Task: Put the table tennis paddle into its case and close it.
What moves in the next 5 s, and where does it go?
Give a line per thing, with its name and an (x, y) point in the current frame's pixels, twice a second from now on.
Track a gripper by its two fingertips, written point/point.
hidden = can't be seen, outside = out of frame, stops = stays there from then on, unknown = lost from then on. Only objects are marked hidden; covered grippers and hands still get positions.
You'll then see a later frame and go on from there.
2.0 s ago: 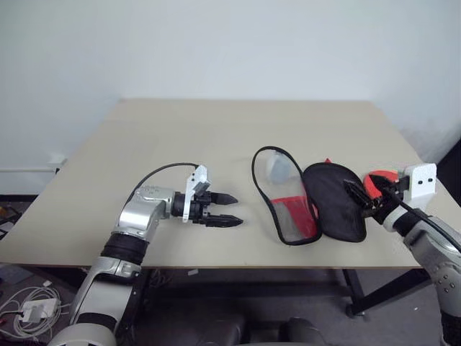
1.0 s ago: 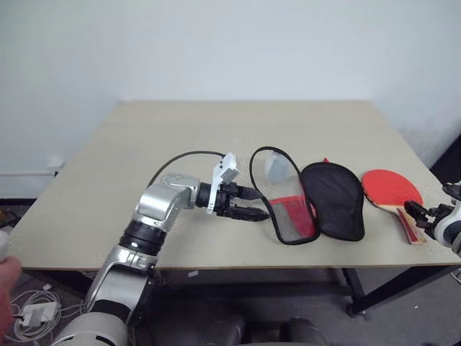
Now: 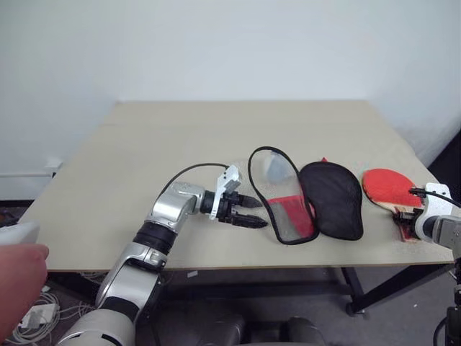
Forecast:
red table tennis paddle: (395, 197) (375, 193) (350, 190) (330, 187) stops
red and black paddle case: (307, 197) (306, 196) (306, 196) (305, 195) (305, 193) (324, 191) (330, 194) stops
left gripper: (263, 205)/(268, 224) (265, 203)/(270, 222) (266, 202)/(271, 221) (268, 201)/(273, 221) (269, 200)/(274, 220) (298, 185)/(307, 202) (311, 189)/(326, 201) (290, 197)/(307, 207) (303, 203)/(316, 210) (313, 207)/(323, 210) (313, 214)/(321, 217)
right gripper: (393, 216)/(408, 210) (373, 213)/(387, 208) (348, 210)/(362, 206) (327, 208)/(342, 204) (318, 176)/(354, 163) (358, 127)/(386, 132) (357, 143)/(385, 147) (327, 193)/(353, 187) (335, 184)/(362, 178) (341, 177)/(369, 172) (350, 173)/(380, 171)

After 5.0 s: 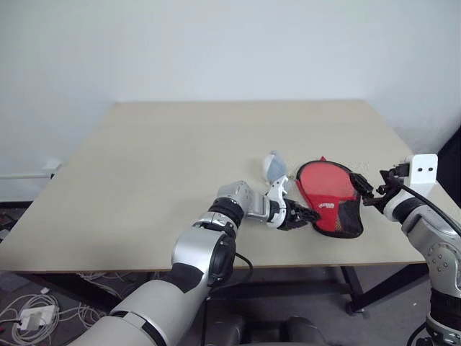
left gripper: (313, 214)/(321, 217) (313, 214)/(319, 217) (313, 213)/(318, 216) (314, 209)/(323, 212) (314, 211)/(323, 214) (312, 214)/(316, 218) (310, 218)/(314, 221) (309, 216)/(312, 220) (308, 215)/(311, 218) stops
right gripper: (350, 173)/(380, 171) (351, 173)/(381, 172) (352, 174)/(382, 172) (352, 176)/(383, 174) (352, 177)/(382, 177) (352, 177)/(383, 177) (339, 182)/(369, 181) (335, 180)/(365, 178) stops

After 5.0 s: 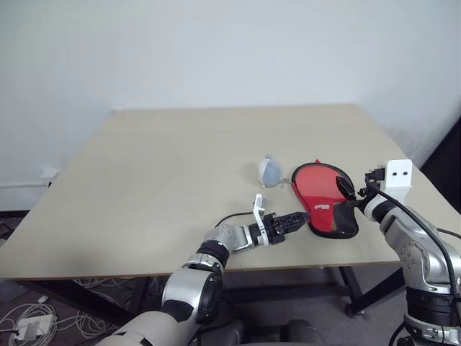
red table tennis paddle: (323, 192) (323, 192) (323, 192) (323, 192) (323, 192) (305, 194) (296, 196) (296, 194) (298, 190) (296, 181) (301, 176)
red and black paddle case: (326, 199) (326, 199) (326, 199) (326, 199) (326, 199) (306, 200) (297, 201) (297, 199) (300, 195) (298, 187) (301, 184)
blue and white plush zipper charm: (270, 172) (270, 172) (270, 172) (269, 173) (269, 173) (254, 178) (246, 180) (245, 177) (247, 172) (242, 163) (245, 158)
left gripper: (308, 213)/(310, 216) (308, 213)/(310, 216) (307, 213)/(310, 216) (305, 214)/(308, 217) (305, 214)/(308, 217) (289, 209)/(291, 213) (281, 209)/(284, 213) (281, 205)/(284, 208) (284, 199)/(287, 203) (279, 191)/(283, 194) (268, 179)/(272, 184)
right gripper: (336, 177)/(366, 174) (336, 177)/(366, 174) (336, 177)/(366, 174) (336, 190)/(364, 188) (333, 204)/(357, 205) (331, 216)/(361, 214) (331, 220)/(363, 218) (330, 219)/(362, 218) (329, 215)/(359, 214) (333, 202)/(363, 199) (333, 190)/(365, 186)

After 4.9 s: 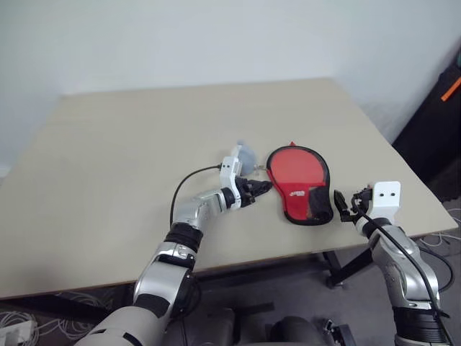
red table tennis paddle: (300, 177) (302, 176) (303, 175) (303, 175) (304, 176) (305, 178) (306, 179) (305, 180) (288, 194) (276, 202) (274, 205)
red and black paddle case: (301, 184) (303, 182) (304, 182) (304, 182) (305, 182) (307, 184) (307, 185) (307, 185) (291, 199) (279, 205) (277, 211)
blue and white plush zipper charm: (244, 159) (246, 157) (247, 156) (247, 156) (248, 157) (250, 159) (251, 161) (251, 161) (241, 168) (231, 175) (229, 177)
left gripper: (269, 182)/(273, 185) (264, 169)/(269, 180) (262, 170)/(266, 185) (253, 190)/(256, 207) (245, 202)/(246, 219) (248, 202)/(250, 219) (251, 201)/(253, 218) (251, 200)/(254, 217) (251, 194)/(254, 209) (252, 194)/(254, 210) (253, 190)/(257, 206)
right gripper: (335, 190)/(367, 187) (324, 187)/(354, 181) (314, 184)/(344, 176) (297, 188)/(325, 178) (284, 194)/(308, 184) (286, 199)/(308, 190) (287, 202)/(306, 195) (293, 203)/(306, 196) (283, 224)/(295, 219) (277, 232)/(292, 217) (275, 207)/(292, 196)

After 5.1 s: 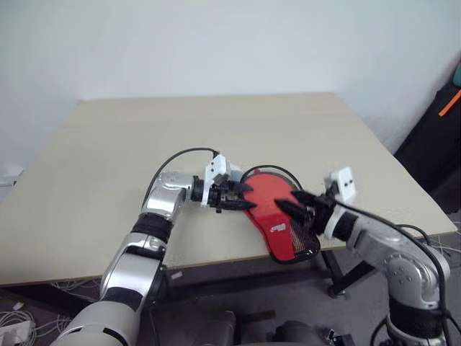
red table tennis paddle: (274, 206) (272, 206) (273, 206) (275, 207) (279, 211) (282, 213) (282, 213) (282, 213) (280, 212) stops
red and black paddle case: (277, 213) (275, 213) (276, 214) (278, 215) (283, 218) (285, 220) (286, 221) (285, 221) (283, 219) stops
blue and white plush zipper charm: (229, 177) (225, 179) (225, 179) (228, 179) (234, 186) (239, 186) (242, 183) (251, 170) (254, 159) (267, 174) (255, 173)
left gripper: (254, 189)/(257, 205) (237, 150)/(244, 162) (227, 154)/(235, 166) (220, 167)/(231, 178) (231, 177)/(243, 186) (236, 178)/(248, 187) (239, 176)/(251, 183) (246, 164)/(257, 170) (249, 154)/(261, 159) (269, 165)/(281, 168) (266, 149)/(279, 160)
right gripper: (275, 200)/(292, 192) (273, 185)/(290, 182) (260, 192)/(276, 188) (259, 195)/(275, 191) (263, 198)/(280, 194) (266, 199)/(282, 196) (267, 201)/(283, 198) (267, 203)/(284, 200) (267, 203)/(285, 200) (269, 205)/(286, 202) (287, 192)/(304, 190)

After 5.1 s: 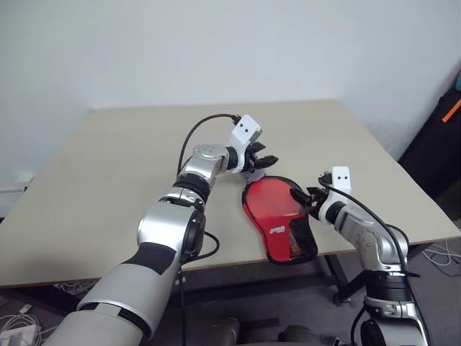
red table tennis paddle: (277, 210) (278, 210) (275, 210) (276, 215) (272, 233) (272, 236) (273, 235) (272, 235) (270, 235) stops
red and black paddle case: (279, 218) (280, 218) (278, 218) (278, 221) (273, 241) (273, 244) (274, 244) (273, 244) (271, 245) stops
blue and white plush zipper charm: (252, 172) (243, 172) (239, 170) (240, 171) (243, 179) (241, 182) (242, 182) (241, 182) (238, 183) stops
left gripper: (266, 146)/(279, 159) (267, 174)/(275, 190) (279, 184)/(289, 200) (282, 190)/(289, 206) (279, 191)/(289, 208) (280, 198)/(288, 215) (271, 211)/(275, 227) (259, 219)/(263, 236) (252, 220)/(257, 238) (248, 221)/(253, 239) (245, 221)/(251, 239)
right gripper: (290, 190)/(308, 188) (295, 224)/(307, 223) (295, 235)/(306, 231) (296, 243)/(303, 237) (293, 266)/(299, 259) (301, 250)/(313, 243) (318, 198)/(330, 195) (293, 165)/(303, 164) (254, 166)/(262, 163) (235, 183)/(243, 178) (228, 192)/(235, 186)

